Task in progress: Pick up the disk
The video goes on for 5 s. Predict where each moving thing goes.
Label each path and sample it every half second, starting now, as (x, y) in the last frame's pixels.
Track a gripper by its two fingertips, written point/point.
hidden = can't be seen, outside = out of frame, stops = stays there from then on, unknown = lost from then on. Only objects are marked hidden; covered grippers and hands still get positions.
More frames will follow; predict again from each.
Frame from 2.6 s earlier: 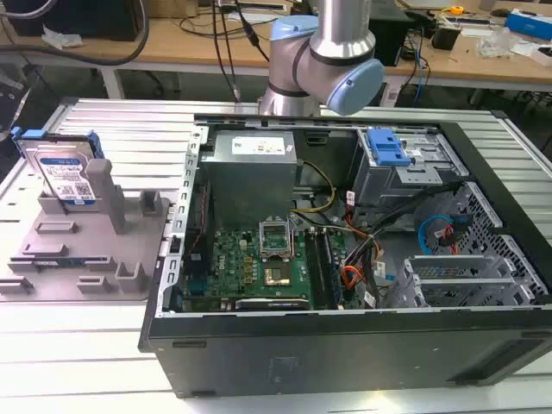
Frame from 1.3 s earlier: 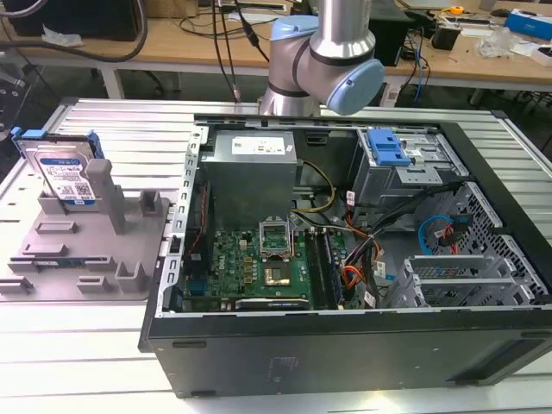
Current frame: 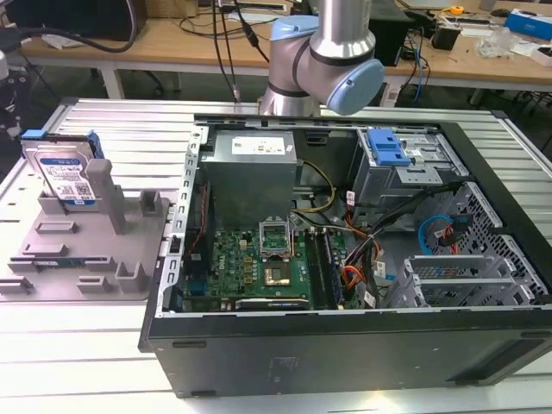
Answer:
black two-finger gripper: (19, 154)/(10, 136) (24, 157)/(17, 136) (26, 158)/(21, 136) (25, 157)/(22, 135) (23, 154)/(21, 133) (20, 151)/(20, 131) (17, 148)/(19, 129) (17, 147)/(19, 129) (17, 146)/(20, 128) (18, 143)/(26, 126) (18, 139)/(31, 123)

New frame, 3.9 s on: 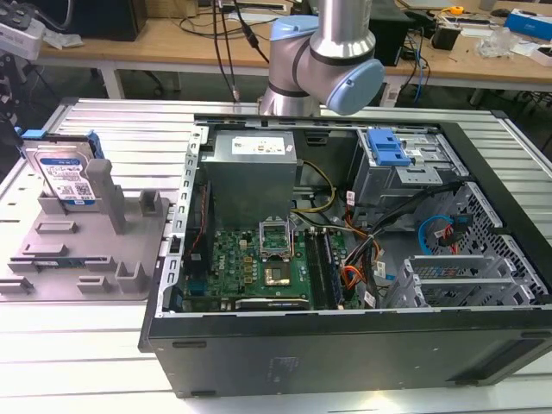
black two-finger gripper: (17, 147)/(19, 129) (18, 143)/(24, 126) (18, 140)/(30, 124) (18, 137)/(35, 121) (19, 133)/(41, 119) (18, 132)/(42, 118) (16, 131)/(40, 117) (17, 133)/(39, 118) (17, 134)/(39, 120) (17, 135)/(38, 121) (21, 141)/(41, 126)

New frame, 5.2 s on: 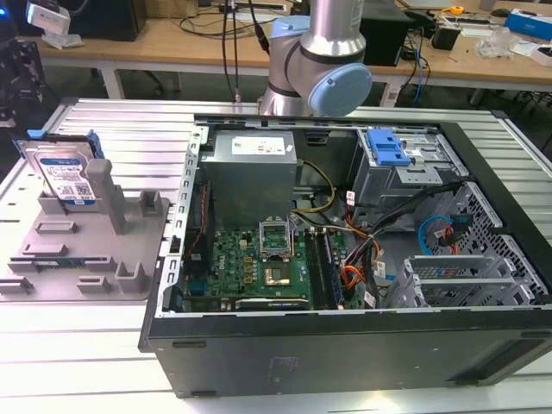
black two-finger gripper: (22, 144)/(43, 129) (26, 147)/(46, 132) (28, 150)/(48, 135) (30, 154)/(50, 138) (32, 156)/(51, 140) (34, 158)/(52, 142) (36, 160)/(53, 144) (37, 160)/(51, 145) (38, 161)/(50, 147) stops

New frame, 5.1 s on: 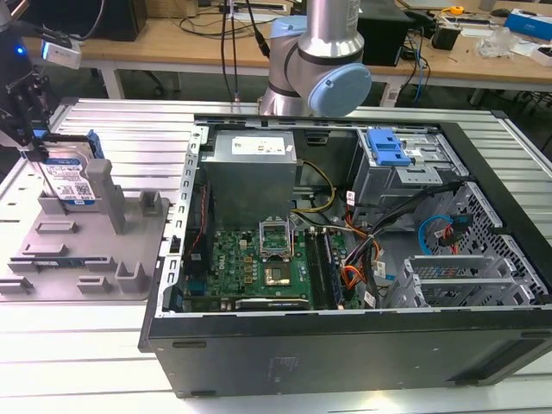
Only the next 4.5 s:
hard disk in blue caddy: (67, 173) (67, 173) (66, 168) (64, 160) (56, 140) (48, 121) (40, 102) (29, 76) (24, 66) (22, 62)
black two-finger gripper: (40, 161)/(47, 149) (40, 161)/(47, 150) (37, 156)/(44, 145) (32, 147)/(39, 135) (22, 123)/(27, 112) (12, 100)/(16, 89) (2, 77)/(4, 66) outside outside outside

